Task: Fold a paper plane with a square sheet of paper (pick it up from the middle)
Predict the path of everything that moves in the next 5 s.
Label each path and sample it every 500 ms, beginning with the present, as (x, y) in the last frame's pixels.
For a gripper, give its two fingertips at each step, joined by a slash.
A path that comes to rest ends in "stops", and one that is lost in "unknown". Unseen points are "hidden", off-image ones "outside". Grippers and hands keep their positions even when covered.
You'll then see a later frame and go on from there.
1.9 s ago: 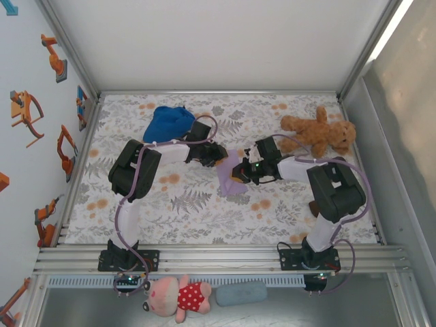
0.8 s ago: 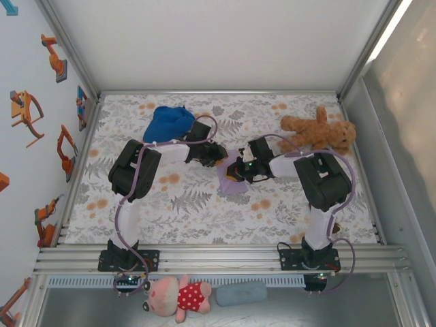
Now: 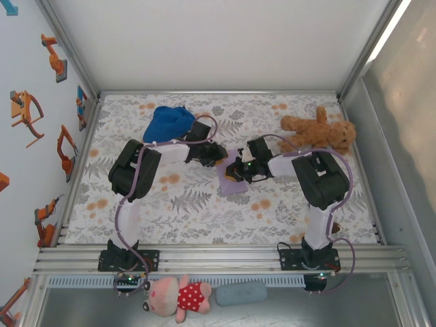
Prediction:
robot's left gripper: (224, 161)/(228, 158) (223, 161)/(228, 158) (224, 161)/(228, 158) (224, 161)/(228, 158) (224, 161)/(228, 158) (214, 153)/(219, 149) (209, 162)/(214, 159) (221, 169)/(221, 169) stops

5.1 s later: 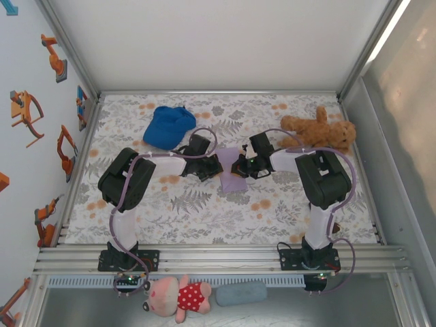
robot's left gripper: (222, 172)/(222, 172) (221, 168)/(222, 168) (228, 175)/(230, 174) (230, 179)/(232, 179) (232, 182)/(232, 182) (229, 184)/(230, 184) (227, 185)/(228, 184) stops

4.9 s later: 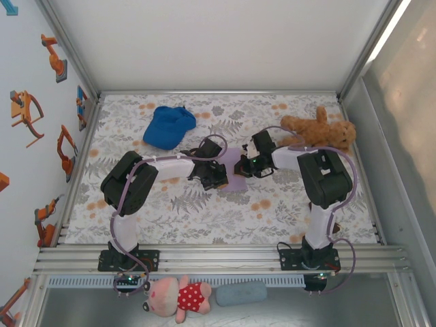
robot's left gripper: (226, 185)/(227, 185) (226, 185)/(227, 185) (226, 185)/(227, 185) (227, 184)/(228, 184) (232, 180)/(233, 180) (231, 183)/(232, 183) (227, 189)/(227, 188) (219, 193)/(219, 193) (224, 172)/(227, 171) (220, 175)/(223, 173) (220, 175)/(221, 174)
robot's right gripper: (234, 173)/(234, 173) (245, 160)/(245, 160) (234, 167)/(234, 167) (233, 173)/(233, 173) (233, 173)/(233, 173) (233, 173)/(233, 173) (233, 173)/(233, 173) (233, 172)/(233, 172) (236, 160)/(242, 164) (237, 166)/(243, 170) (237, 167)/(242, 171)

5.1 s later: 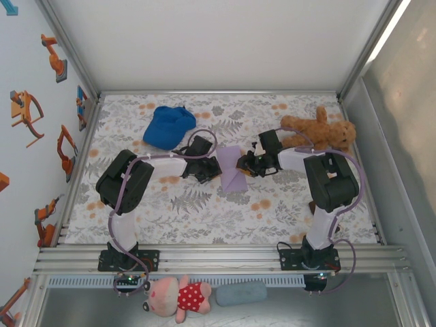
purple paper sheet: (232, 169) (231, 168) (232, 163) (225, 147) (222, 142) (225, 144) (211, 148) (176, 151) (187, 168) stops
robot's left gripper: (220, 175)/(221, 174) (220, 175)/(221, 174) (210, 173)/(215, 170) (207, 158)/(217, 149) (216, 150)/(220, 145) (217, 148)/(218, 147) (208, 154)/(208, 154) (176, 153)/(177, 153) (193, 166)/(197, 166) (192, 169)/(202, 166) (161, 176)/(175, 167)
robot's right gripper: (236, 167)/(241, 170) (229, 167)/(232, 169) (230, 163)/(230, 163) (225, 142)/(225, 142) (223, 140)/(223, 140) (226, 145)/(227, 146) (239, 143)/(244, 146) (253, 146)/(259, 148) (261, 149)/(267, 151) (247, 157)/(253, 159) (197, 169)/(201, 169)

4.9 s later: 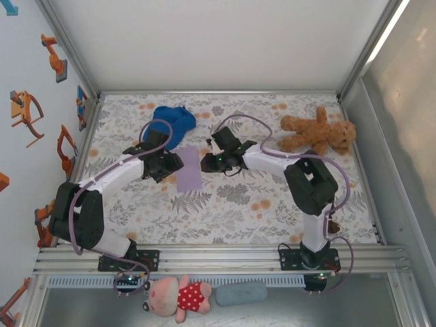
purple paper sheet: (188, 170) (189, 170) (211, 170) (225, 170) stops
robot's left gripper: (166, 174)/(180, 166) (157, 179)/(176, 166) (173, 177)/(192, 166) (196, 177)/(210, 168) (207, 180)/(216, 174) (213, 182)/(218, 179) (218, 177)/(223, 174) (217, 176)/(221, 174) (219, 176)/(219, 175) stops
robot's right gripper: (203, 168)/(208, 168) (193, 171)/(196, 171) (218, 172)/(221, 172) (228, 165)/(231, 165) (230, 168)/(233, 169) (230, 168)/(234, 169) (231, 168)/(234, 169) (230, 168)/(234, 169) (231, 161)/(240, 162) (218, 177)/(228, 171) (218, 185)/(227, 177)

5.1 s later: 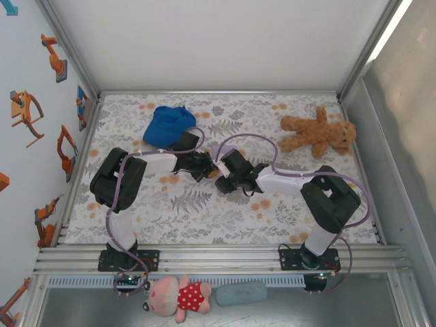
robot's left gripper: (219, 173)/(219, 172) (219, 173)/(219, 172) (208, 171)/(212, 167) (214, 161)/(216, 158) (217, 165)/(219, 163) (217, 165)/(218, 164) (217, 165)/(219, 164) (217, 165)/(219, 164) (217, 165)/(219, 164) (212, 159)/(215, 157) (219, 169)/(220, 168)
robot's right gripper: (219, 183)/(228, 176) (221, 178)/(226, 174) (220, 179)/(220, 179) (217, 184)/(217, 183) (221, 181)/(221, 181) (227, 179)/(227, 179) stops

